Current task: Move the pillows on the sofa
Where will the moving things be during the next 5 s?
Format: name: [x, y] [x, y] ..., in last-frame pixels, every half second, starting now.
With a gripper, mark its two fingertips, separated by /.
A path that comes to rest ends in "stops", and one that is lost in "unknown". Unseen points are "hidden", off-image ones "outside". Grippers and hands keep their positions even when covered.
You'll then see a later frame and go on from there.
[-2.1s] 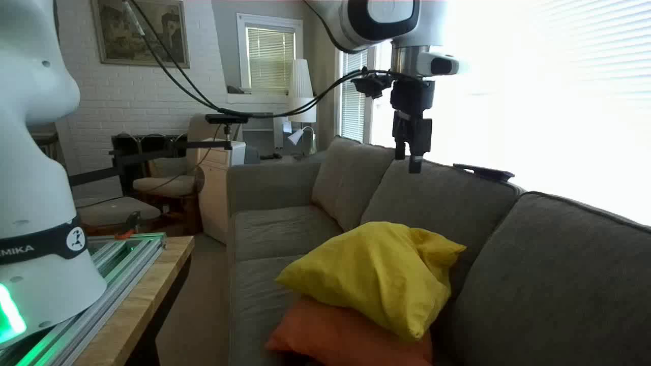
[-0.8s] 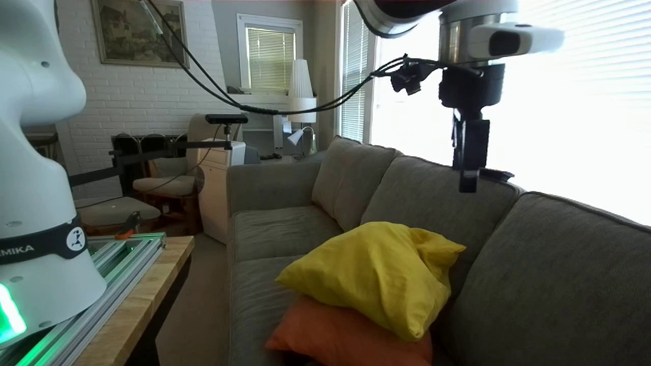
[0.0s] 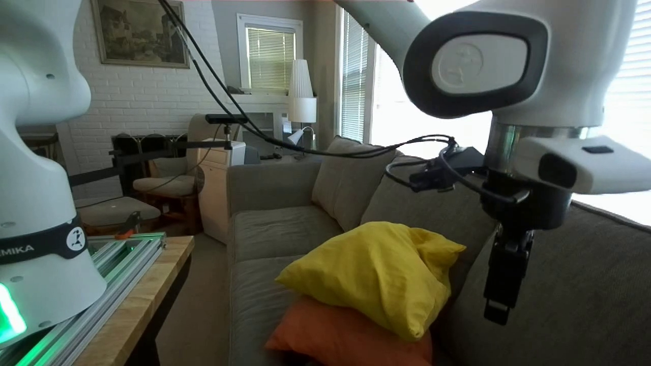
gripper: [496, 318]/[507, 279] outside outside outside outside outside outside outside outside outside outside

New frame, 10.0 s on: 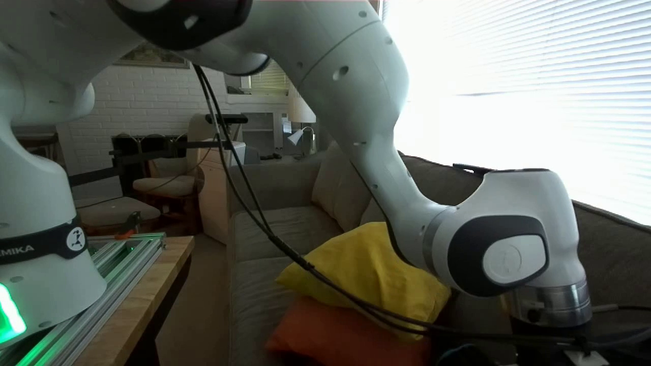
yellow pillow: [373, 277] [373, 277] [373, 277] [373, 277] [373, 277] [374, 278] [375, 284] [379, 290] [382, 299] [381, 315] [371, 344]
gripper: outside outside outside [441, 359]/[384, 337] [394, 298]/[356, 274] [405, 291]/[370, 272] [401, 304]/[378, 292] [394, 305]/[389, 302] [402, 320]/[399, 319] [403, 354]/[399, 352] outside

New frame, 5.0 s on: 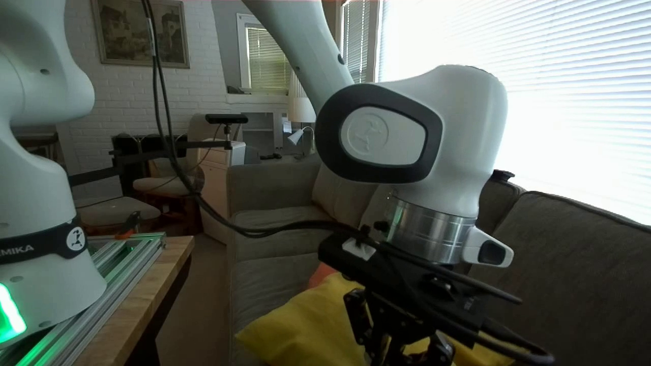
yellow pillow: [371, 344] [366, 361] [371, 361] hidden hidden hidden hidden hidden hidden hidden hidden

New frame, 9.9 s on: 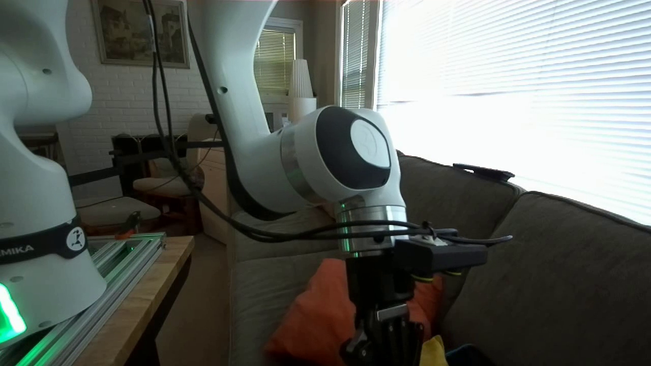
gripper: outside outside outside outside outside [353, 326]/[311, 313] [351, 300]/[318, 286] [380, 295]/[348, 282] [396, 315]/[364, 303] [388, 332]/[367, 324] [373, 328]/[370, 327]

